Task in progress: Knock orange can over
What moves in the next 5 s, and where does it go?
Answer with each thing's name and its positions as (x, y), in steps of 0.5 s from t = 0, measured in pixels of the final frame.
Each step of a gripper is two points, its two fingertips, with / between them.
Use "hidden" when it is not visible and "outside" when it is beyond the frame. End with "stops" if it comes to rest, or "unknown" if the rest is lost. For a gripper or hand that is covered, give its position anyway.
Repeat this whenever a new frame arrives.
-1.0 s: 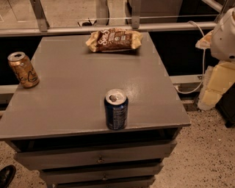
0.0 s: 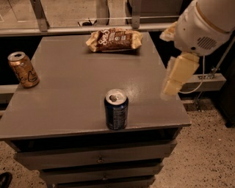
robot gripper: (165, 97)/(161, 37) (144, 89)/(144, 31) (123, 82)/(126, 25) (102, 77)/(109, 24) (82, 80)/(93, 34) (63, 76)/(79, 37) (46, 77)/(66, 41) (31, 79)/(53, 46) (17, 82)/(39, 50) (10, 82)/(29, 56) (9, 76)/(18, 64)

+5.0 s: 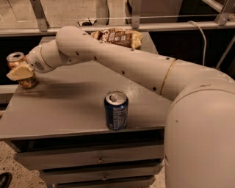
orange can: (22, 70) (36, 61) (52, 47) (61, 39) (68, 42) (81, 57) (94, 71) (95, 74) (92, 78) (89, 80) (89, 80)
robot gripper: (9, 76)/(18, 64) (25, 65)/(34, 54) (44, 52)/(50, 41) (54, 45)/(59, 34) (64, 50)/(66, 37) (78, 65)/(79, 52) (92, 80)/(91, 66) (92, 85)/(91, 70) (93, 90)/(86, 67) (95, 91)/(85, 60) (96, 91)/(86, 59)

